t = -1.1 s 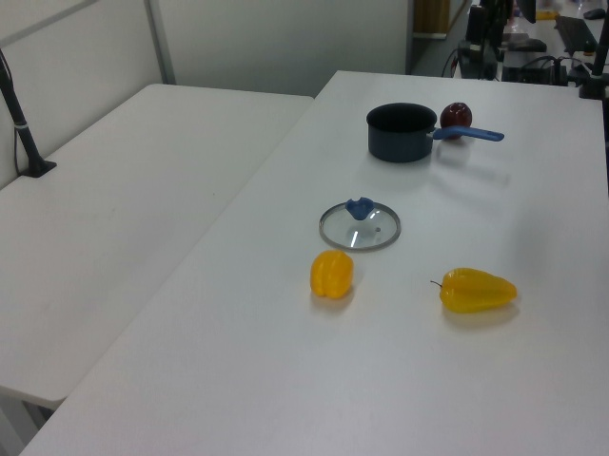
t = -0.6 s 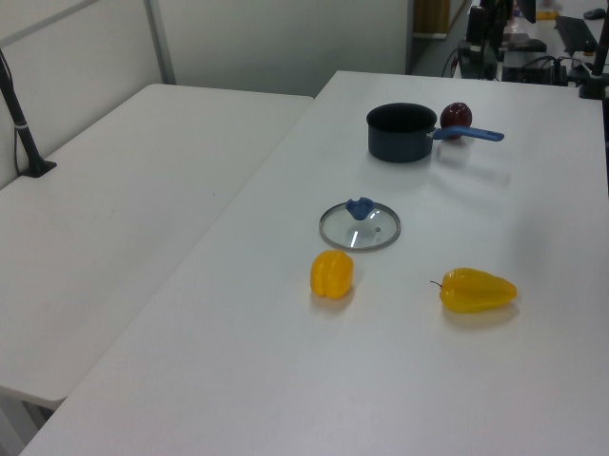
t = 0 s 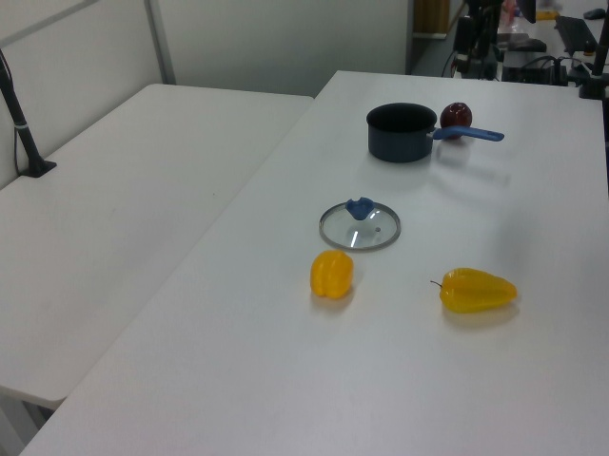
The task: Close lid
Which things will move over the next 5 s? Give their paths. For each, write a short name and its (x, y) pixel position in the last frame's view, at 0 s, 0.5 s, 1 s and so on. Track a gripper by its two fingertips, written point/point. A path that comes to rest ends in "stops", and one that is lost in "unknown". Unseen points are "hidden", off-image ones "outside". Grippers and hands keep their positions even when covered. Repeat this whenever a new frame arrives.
glass lid with blue knob: (360, 224) (360, 224) (360, 224) (360, 224) (354, 224) (354, 224) (354, 224) (354, 222) (355, 209) (377, 152) (404, 105)
gripper: (482, 56)/(463, 71) (435, 94)/(415, 109) (398, 154)/(375, 170) (381, 192)/(359, 213) (375, 192)/(352, 212) (369, 184)/(345, 203) (370, 198)/(346, 218) (366, 205)/(350, 219) (365, 194)/(349, 208) (389, 135)/(370, 147) (418, 87)/(400, 99)

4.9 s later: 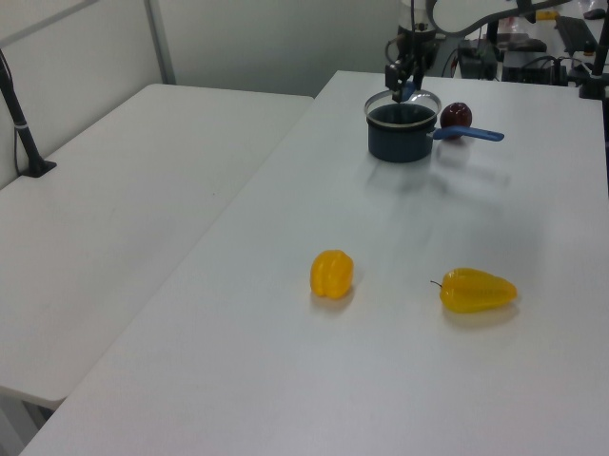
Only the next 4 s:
glass lid with blue knob: (402, 106) (418, 90) (406, 103) (400, 111) stops
gripper: (413, 91)/(395, 102) (430, 75)/(413, 85) (420, 89)/(404, 98) (411, 96)/(395, 105) (414, 100)/(398, 109) (412, 101)/(397, 110) (411, 101)/(395, 110) (419, 91)/(395, 105) (437, 62)/(413, 77)

